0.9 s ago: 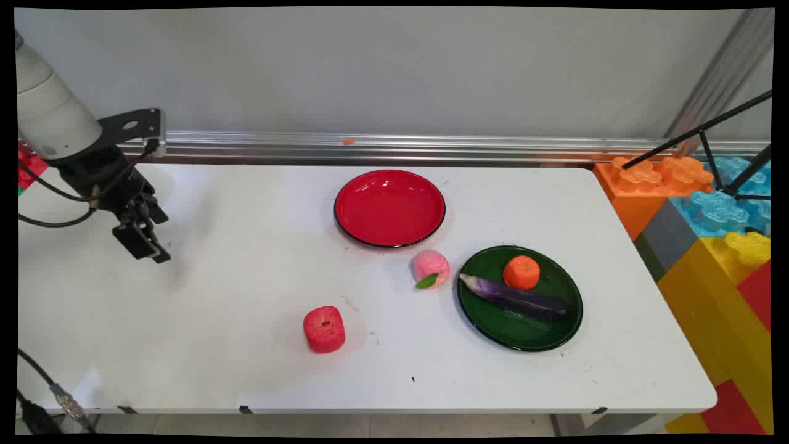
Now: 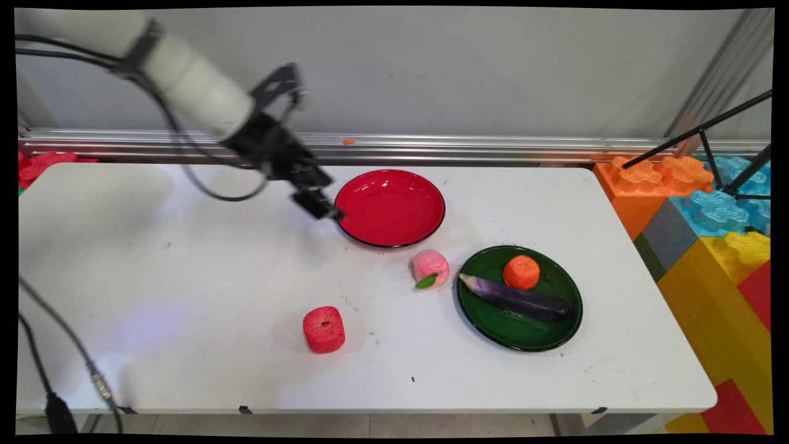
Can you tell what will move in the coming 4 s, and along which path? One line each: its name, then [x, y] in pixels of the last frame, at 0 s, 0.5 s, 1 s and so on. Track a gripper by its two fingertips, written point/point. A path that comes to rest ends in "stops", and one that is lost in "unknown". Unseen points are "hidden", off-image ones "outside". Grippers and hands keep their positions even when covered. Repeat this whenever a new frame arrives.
orange fruit: [521, 273] [521, 273] [521, 273] [521, 273] [522, 271] [524, 269] [517, 251] [448, 249] [372, 263]
black robot gripper: [338, 217]/[328, 181] [427, 225]/[414, 194] [488, 245]/[473, 216] [517, 264]/[503, 237] [528, 271]/[515, 246] [533, 272]/[521, 251] [528, 253]/[517, 233] [458, 251]/[448, 230] [380, 266]/[372, 243]

